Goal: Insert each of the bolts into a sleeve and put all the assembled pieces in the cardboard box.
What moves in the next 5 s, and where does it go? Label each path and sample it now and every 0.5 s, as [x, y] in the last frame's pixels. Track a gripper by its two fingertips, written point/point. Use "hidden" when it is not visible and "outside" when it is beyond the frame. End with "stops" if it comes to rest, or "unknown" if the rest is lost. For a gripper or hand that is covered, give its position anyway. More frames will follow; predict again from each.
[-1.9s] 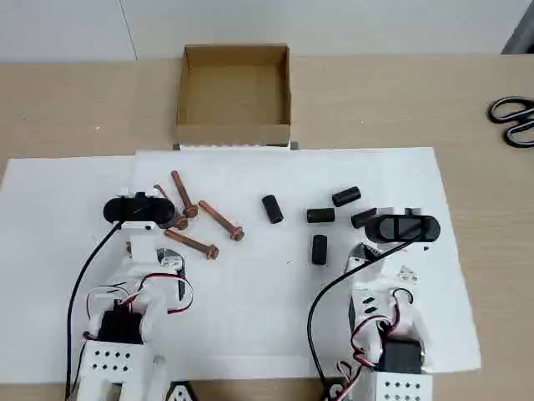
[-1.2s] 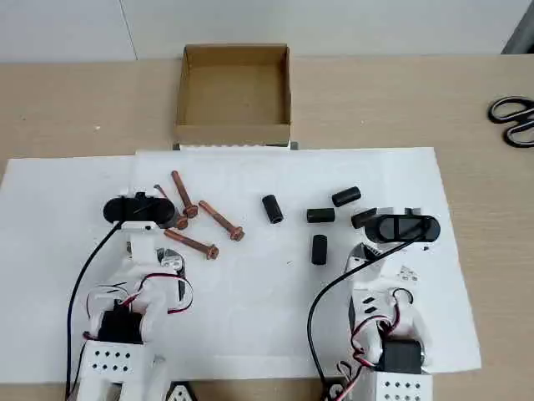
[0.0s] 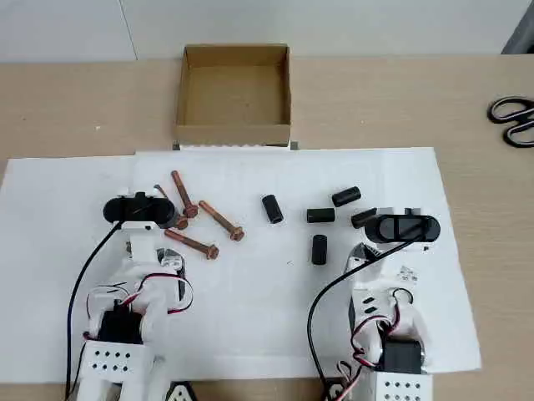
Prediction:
right gripper: [361, 243]/[368, 245] [361, 243]/[368, 245] [362, 240]/[369, 242] [365, 233]/[372, 234] [368, 225]/[375, 227] [362, 221]/[369, 223] [343, 222]/[352, 224] [325, 225]/[338, 227] [313, 237]/[337, 237] [304, 245]/[334, 244] [302, 246]/[331, 245]

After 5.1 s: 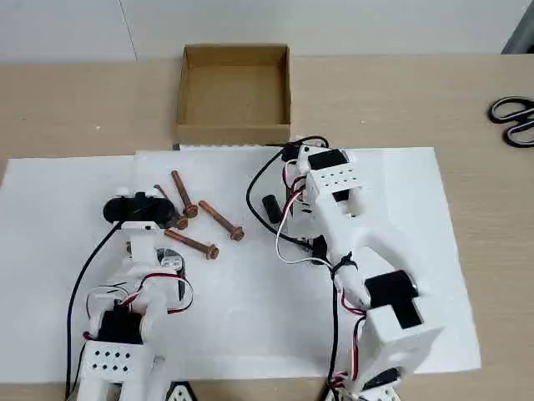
black sleeve: [320, 250] [316, 251] [315, 252] [337, 247] [357, 245] [368, 263] [371, 280] [372, 278] [373, 276] [381, 276] [385, 277]
left gripper: [164, 249]/[158, 249] [164, 249]/[158, 249] [164, 249]/[158, 249] [168, 229]/[161, 229] [173, 210]/[166, 209] [175, 194]/[167, 192] [151, 201]/[145, 197] [163, 226]/[160, 213] [175, 251]/[176, 229] [187, 260]/[190, 235] [194, 259]/[198, 237]
right gripper: [303, 246]/[330, 246] [308, 247]/[325, 247] [306, 248]/[323, 248] [329, 241]/[346, 243] [350, 239]/[366, 241] [361, 255]/[378, 259] [364, 271]/[381, 276] [365, 269]/[381, 274] [365, 268]/[382, 272] [374, 268]/[390, 272] [378, 268]/[395, 272]

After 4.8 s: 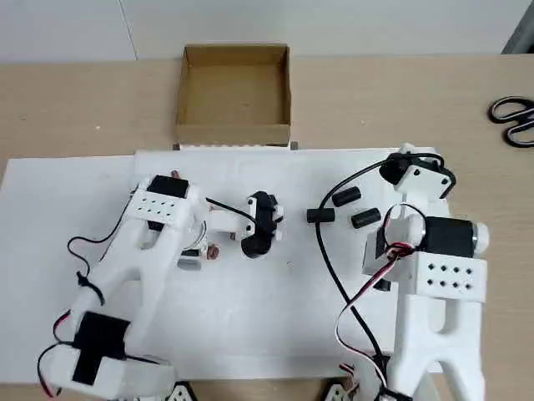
black sleeve: [385, 277] [385, 277] [385, 277] [385, 277] [383, 272] [372, 253] [350, 256] [317, 259] [284, 261] [272, 265] [275, 270]
copper-colored bolt: [192, 244] [192, 244] [192, 240] [189, 217] [184, 182] [160, 121] [117, 141] [162, 169] [208, 198] [235, 220] [249, 239]
left gripper: [193, 261]/[197, 236] [196, 256]/[199, 239] [197, 247]/[200, 238] [195, 224]/[196, 214] [190, 189]/[189, 179] [168, 123]/[159, 117] [126, 133]/[110, 132] [165, 159]/[150, 160] [205, 186]/[190, 189] [231, 208]/[216, 210] [248, 227]/[232, 226]
right gripper: [378, 268]/[395, 272] [378, 268]/[395, 272] [378, 268]/[395, 272] [378, 268]/[395, 272] [375, 265]/[393, 269] [361, 253]/[382, 254] [339, 256]/[360, 252] [306, 259]/[326, 251] [273, 263]/[292, 250] [260, 267]/[279, 251] [262, 270]/[280, 252]

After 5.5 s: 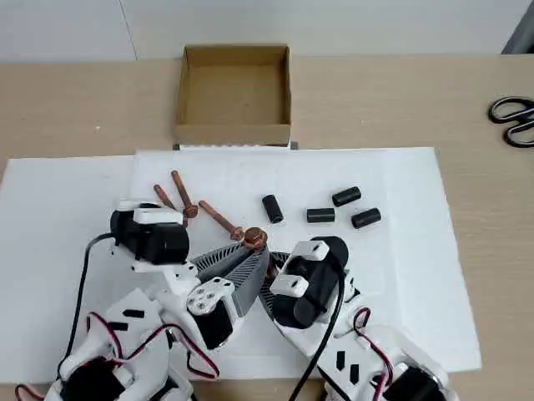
black sleeve: [278, 274] [273, 272] [269, 269] [269, 269] [268, 269] [268, 269] [268, 270] [266, 272] [264, 274] [273, 265] [302, 251]
copper-colored bolt: [264, 257] [256, 249] [240, 236] [242, 237] [246, 238] [252, 238] [258, 253] [259, 264] [261, 267] [272, 260] [301, 246]
left gripper: [265, 246]/[248, 241] [255, 238]/[237, 233] [238, 225]/[219, 221] [241, 224]/[223, 221] [246, 224]/[228, 221] [253, 227]/[236, 223] [260, 246]/[242, 242] [261, 259]/[244, 254] [272, 273]/[248, 256] [259, 250]/[218, 235] [204, 237]/[180, 232]
right gripper: [263, 274]/[280, 254] [259, 273]/[277, 255] [256, 271]/[276, 256] [256, 271]/[275, 256] [255, 271]/[274, 256] [255, 271]/[275, 256] [256, 274]/[274, 257] [255, 275]/[273, 257] [255, 274]/[274, 256] [263, 264]/[282, 247] [291, 247]/[310, 238]

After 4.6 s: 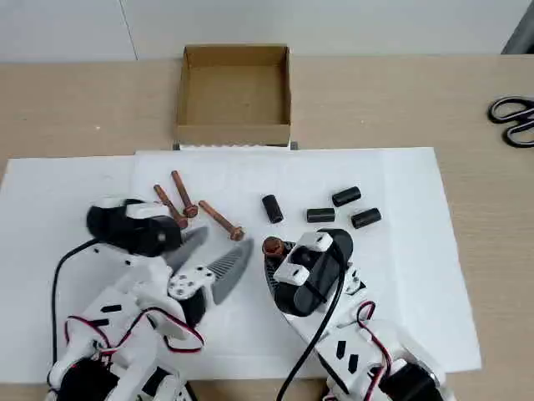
black sleeve: [276, 262] [309, 249] [322, 240] [306, 194] [290, 135] [280, 86] hidden hidden [268, 104] hidden hidden
copper-colored bolt: [275, 257] [308, 243] [320, 235] hidden hidden [275, 64] hidden hidden [259, 104] hidden hidden
left gripper: [252, 239]/[207, 227] [192, 237]/[174, 233] [167, 242]/[159, 242] [165, 246]/[158, 246] stops
right gripper: [266, 261]/[285, 245] [297, 244]/[317, 236] [310, 236]/[330, 232] [295, 196]/[314, 190] [280, 139]/[298, 135] [271, 91]/[288, 87] [264, 72]/[287, 69] [259, 89]/[286, 86] [253, 121]/[278, 119] [254, 152]/[278, 150] [249, 185]/[274, 180]

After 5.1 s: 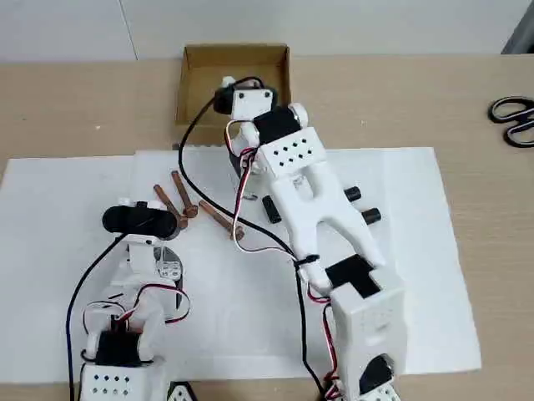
black sleeve: [272, 209] [272, 209] [272, 209] [271, 209] [278, 205] [313, 205] [360, 233] [393, 261] [409, 271] stops
left gripper: [165, 246]/[158, 246] [162, 246]/[154, 246] [162, 246]/[154, 246] [162, 246]/[154, 246] [162, 245]/[154, 245] [157, 233]/[149, 233] [152, 200]/[143, 199] [168, 198]/[160, 194] [191, 206]/[188, 198] [208, 217]/[210, 200] [212, 225]/[214, 204]
right gripper: [248, 191]/[273, 186] [257, 217]/[283, 209] [259, 215]/[282, 207] [262, 212]/[280, 205] [269, 205]/[285, 200] [304, 204]/[321, 200] [351, 231]/[369, 229] [384, 257]/[402, 259] [401, 265]/[418, 269] stops

